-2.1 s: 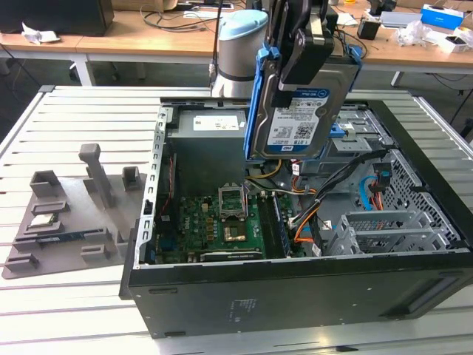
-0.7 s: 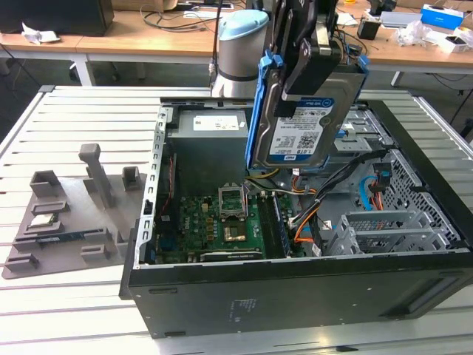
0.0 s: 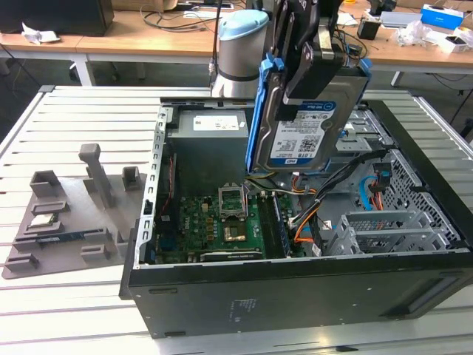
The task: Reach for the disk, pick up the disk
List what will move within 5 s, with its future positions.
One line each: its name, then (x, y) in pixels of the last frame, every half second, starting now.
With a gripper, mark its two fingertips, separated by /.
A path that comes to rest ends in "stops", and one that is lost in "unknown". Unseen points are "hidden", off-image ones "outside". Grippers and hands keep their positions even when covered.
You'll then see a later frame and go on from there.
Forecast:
hard disk in blue caddy: (303, 121) (305, 125) (307, 131) (310, 138) (314, 145) (317, 153) (321, 162) (324, 171) (330, 183) (338, 192) (351, 194)
black Robotiq gripper: (285, 119)/(284, 108) (287, 124)/(286, 113) (289, 130)/(288, 119) (292, 138)/(290, 126) (295, 146)/(293, 133) (298, 154)/(295, 141) (300, 164)/(298, 151) (303, 173)/(301, 160) (308, 187)/(305, 173) (315, 197)/(312, 182) (328, 199)/(324, 184)

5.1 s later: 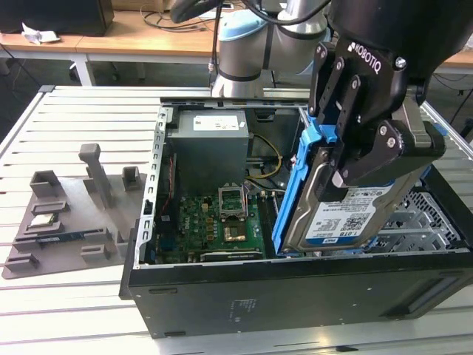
hard disk in blue caddy: (353, 195) (361, 195) (369, 195) (378, 195) (386, 194) (396, 193) (402, 192) (408, 191) (412, 189) (417, 187) (422, 185)
black Robotiq gripper: (330, 200)/(327, 185) (339, 199)/(335, 185) (347, 199)/(343, 184) (356, 199)/(352, 184) (364, 198)/(360, 184) (374, 197)/(369, 183) (380, 197)/(375, 182) (386, 195)/(380, 181) (390, 193)/(385, 179) (394, 191)/(389, 177) (399, 189)/(394, 175)

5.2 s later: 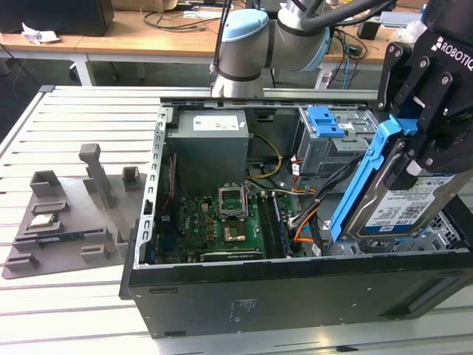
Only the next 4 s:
hard disk in blue caddy: (423, 184) (425, 182) (427, 180) (429, 177) (435, 173) (441, 169) (447, 167) (451, 167) (453, 168)
black Robotiq gripper: (401, 188)/(395, 174) (402, 185)/(397, 171) (404, 183)/(399, 169) (407, 180)/(402, 166) (413, 176)/(408, 162) (420, 171)/(414, 158) (426, 169)/(420, 156) (430, 169)/(424, 156) (433, 170)/(427, 157)

